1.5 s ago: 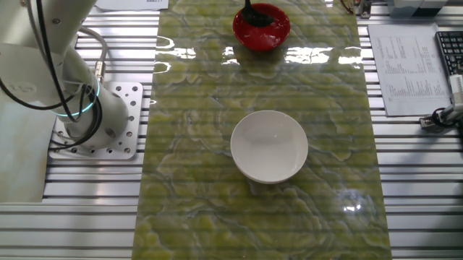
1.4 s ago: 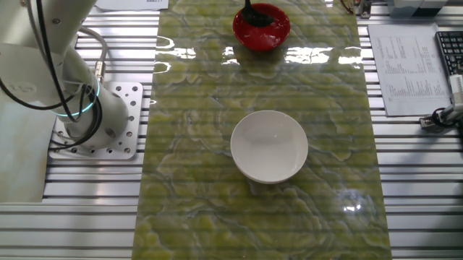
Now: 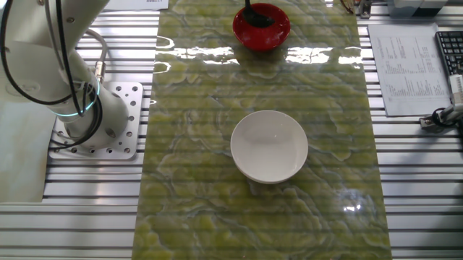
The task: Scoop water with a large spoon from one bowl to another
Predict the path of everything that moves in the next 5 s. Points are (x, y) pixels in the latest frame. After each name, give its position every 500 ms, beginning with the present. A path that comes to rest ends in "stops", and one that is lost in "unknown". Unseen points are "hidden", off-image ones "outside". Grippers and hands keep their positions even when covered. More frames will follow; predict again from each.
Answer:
black ladle: (255, 17) (257, 17) (259, 16) (261, 16) stops

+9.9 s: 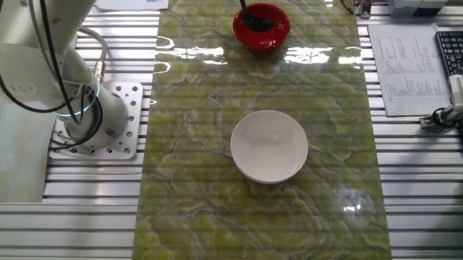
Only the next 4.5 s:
black ladle: (255, 20) (250, 23) (251, 20) (252, 18) (251, 18) (251, 18) (250, 16) (247, 12) (244, 7) (243, 3)

